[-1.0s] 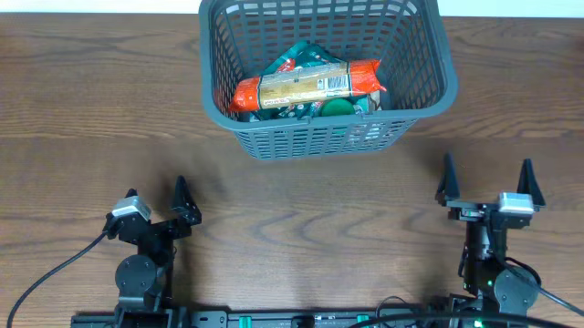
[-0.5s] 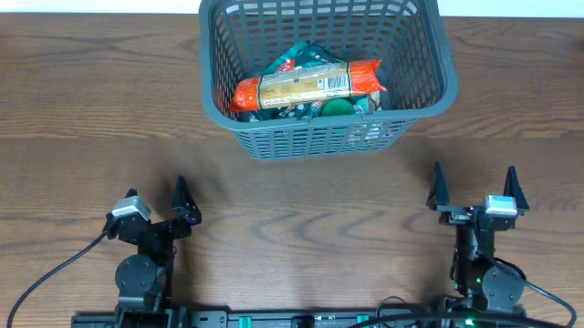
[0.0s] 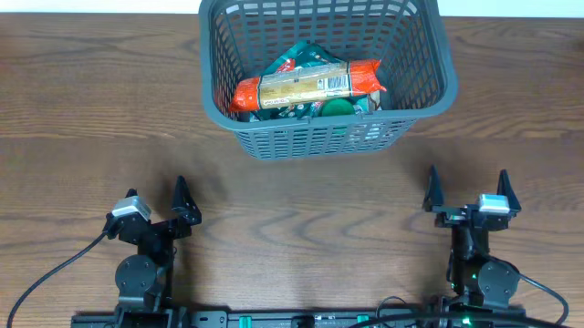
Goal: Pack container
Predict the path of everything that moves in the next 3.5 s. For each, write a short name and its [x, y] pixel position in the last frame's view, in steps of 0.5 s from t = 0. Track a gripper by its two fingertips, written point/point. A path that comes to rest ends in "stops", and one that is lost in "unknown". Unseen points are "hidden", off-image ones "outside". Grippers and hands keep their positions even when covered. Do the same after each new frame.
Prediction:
right gripper: [433, 166]/[503, 169] [423, 168]/[492, 170] [413, 171]/[482, 168] [404, 177]/[473, 169] [398, 184]/[464, 175] stops

